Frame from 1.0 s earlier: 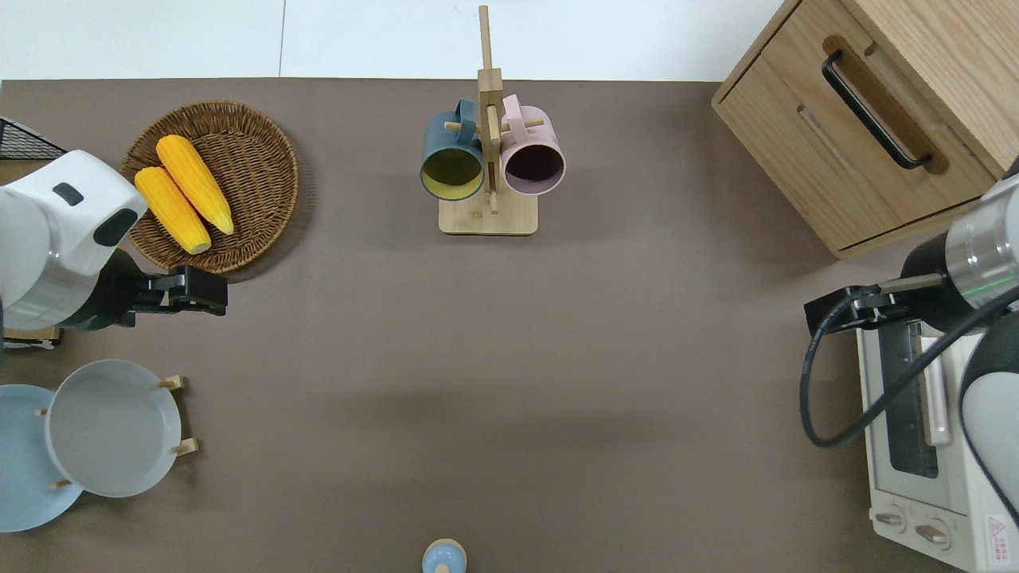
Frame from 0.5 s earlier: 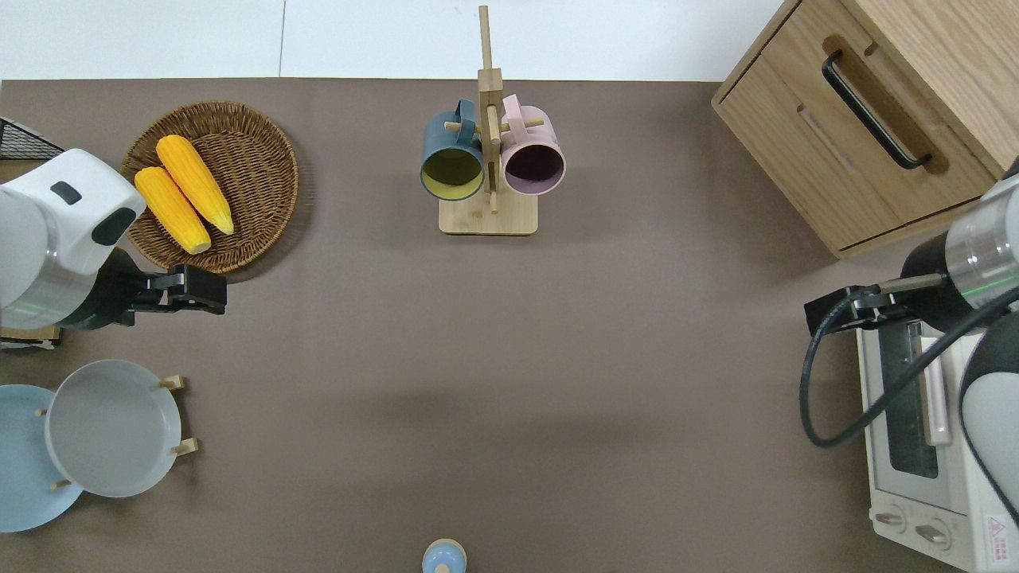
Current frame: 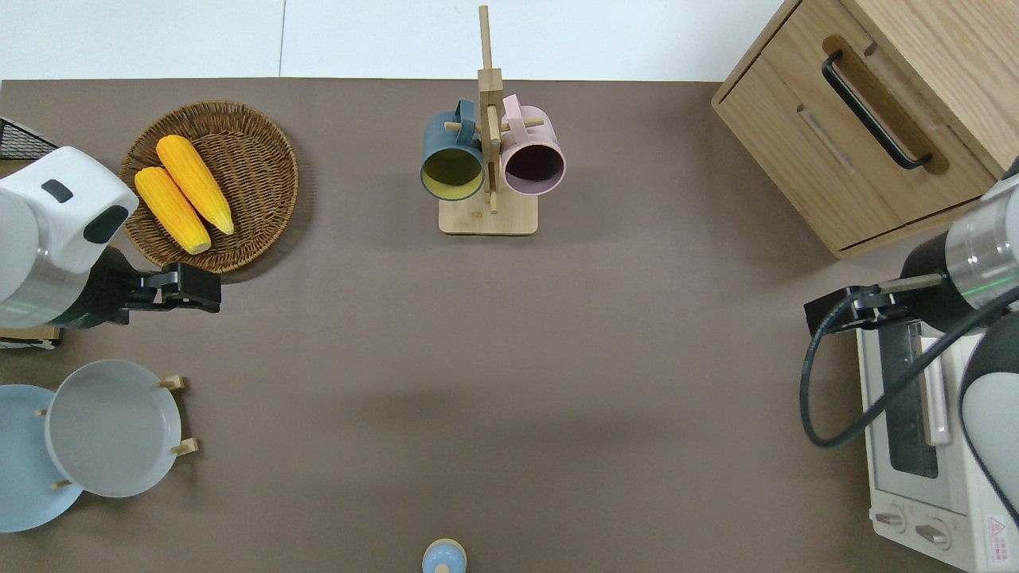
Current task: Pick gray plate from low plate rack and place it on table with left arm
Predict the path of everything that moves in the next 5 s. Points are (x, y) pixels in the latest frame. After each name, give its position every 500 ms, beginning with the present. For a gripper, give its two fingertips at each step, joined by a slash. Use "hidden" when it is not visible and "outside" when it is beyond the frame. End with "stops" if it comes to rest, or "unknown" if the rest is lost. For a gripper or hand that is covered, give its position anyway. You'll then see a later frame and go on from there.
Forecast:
gray plate: (113, 428) (113, 428) (113, 428) (113, 428) (113, 428) (113, 428) (113, 427) (111, 426) (88, 425) (49, 433) (56, 432)
robot's left gripper: (212, 304)/(127, 316) (164, 314)/(70, 323) (89, 356)/outside (53, 398)/outside (84, 428)/outside (105, 435)/(31, 453) (92, 444)/(77, 447) (88, 444)/(81, 446) (64, 441)/(56, 443) outside outside

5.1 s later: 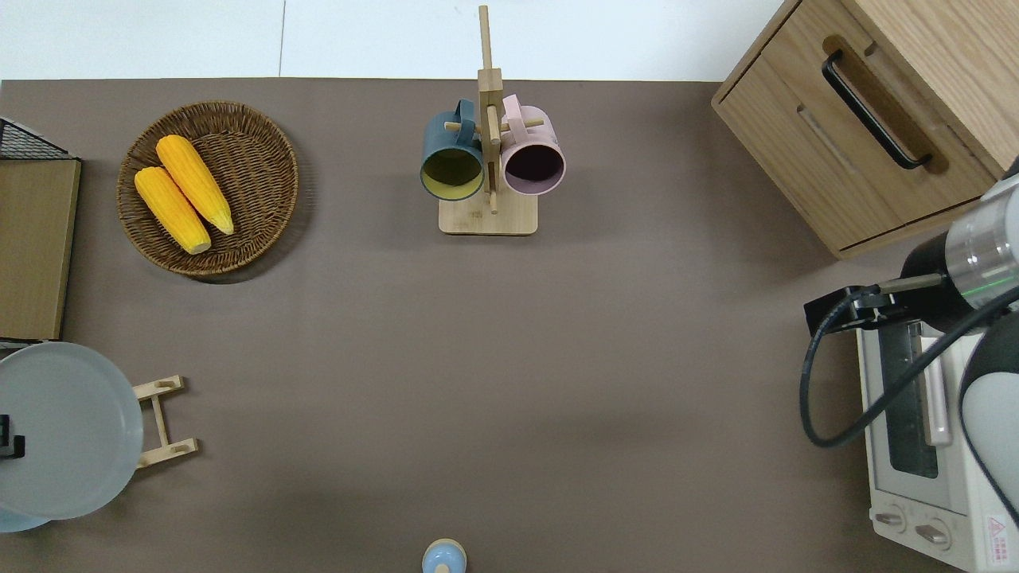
gray plate: (57, 431) (175, 400) (264, 382) (307, 385) (324, 389) (331, 391) (340, 392) (351, 393) stops
robot's left gripper: (16, 450)/(7, 452) (152, 412)/(146, 414) (239, 392)/(233, 394) (284, 391)/(278, 393) (301, 396)/(295, 397) (308, 398)/(302, 399) (318, 395)/(295, 400) (318, 385)/(261, 395) (234, 347)/(164, 354) (121, 330)/(30, 338) (137, 306)/(47, 313)

